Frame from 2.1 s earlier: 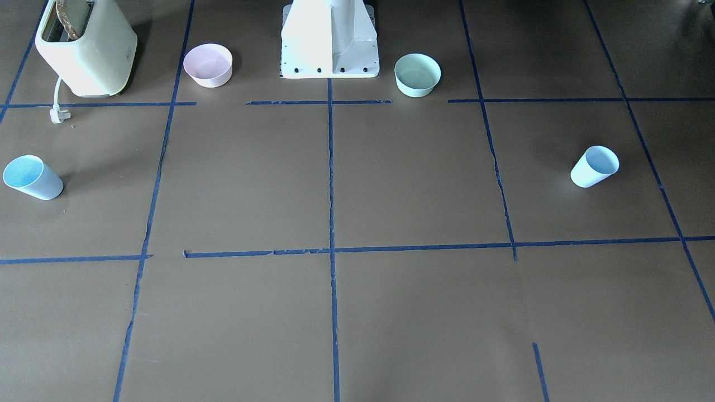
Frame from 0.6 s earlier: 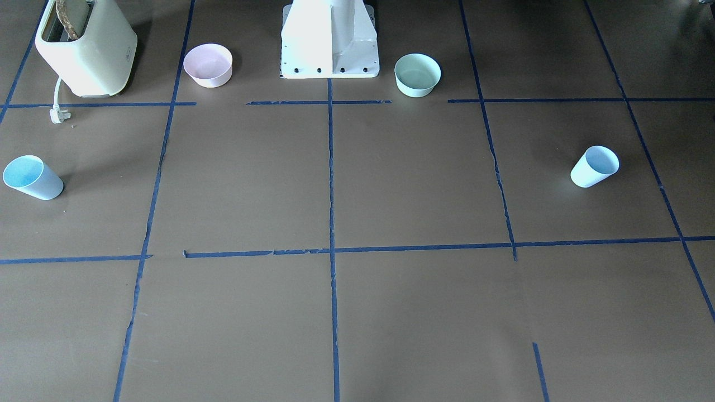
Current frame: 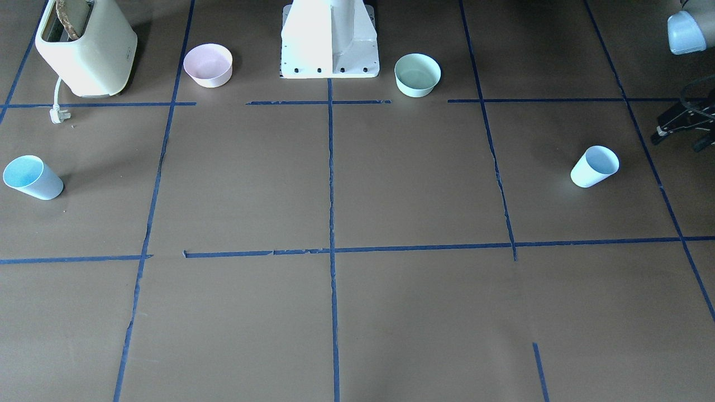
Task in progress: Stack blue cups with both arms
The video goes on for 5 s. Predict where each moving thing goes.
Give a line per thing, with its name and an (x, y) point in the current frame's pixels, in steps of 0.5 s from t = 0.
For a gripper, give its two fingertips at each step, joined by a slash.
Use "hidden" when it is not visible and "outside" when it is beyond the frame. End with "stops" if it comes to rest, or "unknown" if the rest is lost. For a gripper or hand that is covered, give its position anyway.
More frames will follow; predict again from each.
pale blue cup: (594, 166) (594, 166) (594, 166) (594, 166) (573, 166) (496, 178) (394, 182) (351, 182) (344, 182) (337, 182) (334, 182)
robot's left gripper: (689, 150)/(651, 143) (652, 166)/(615, 165) (636, 167)/(601, 166) (617, 168)/(600, 168) (588, 169)/(586, 168) (517, 183)/(515, 183) (394, 180)/(393, 180) (349, 183)/(348, 183) (352, 179)/(339, 181) (419, 177)/(380, 177) (575, 178)/(532, 168)

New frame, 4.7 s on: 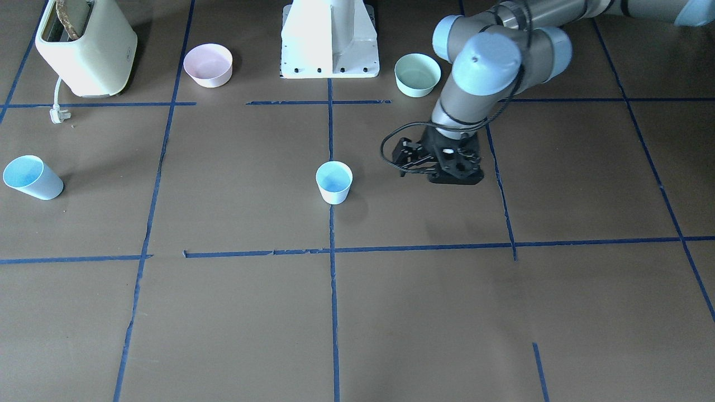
blue cup: (34, 178) (34, 178) (34, 178) (34, 178) (34, 178) (41, 181) (50, 184) (62, 188) (117, 192) (248, 174) (336, 165)
robot's left gripper: (473, 175)/(432, 171) (659, 172)/(614, 161) outside outside stops
robot's right gripper: outside outside outside outside (16, 169)/outside (28, 173)/outside (30, 177)/(3, 181) (55, 192)/(53, 192) (180, 188)/(178, 188) (303, 160)/(301, 160) (321, 159)/(320, 158)

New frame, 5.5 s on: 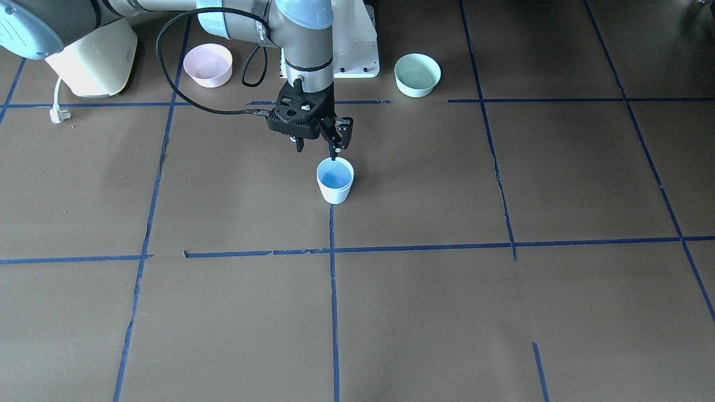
robot's right gripper: (331, 160)/(302, 153) (278, 178)/(234, 172) (116, 191)/(65, 197) outside outside outside stops

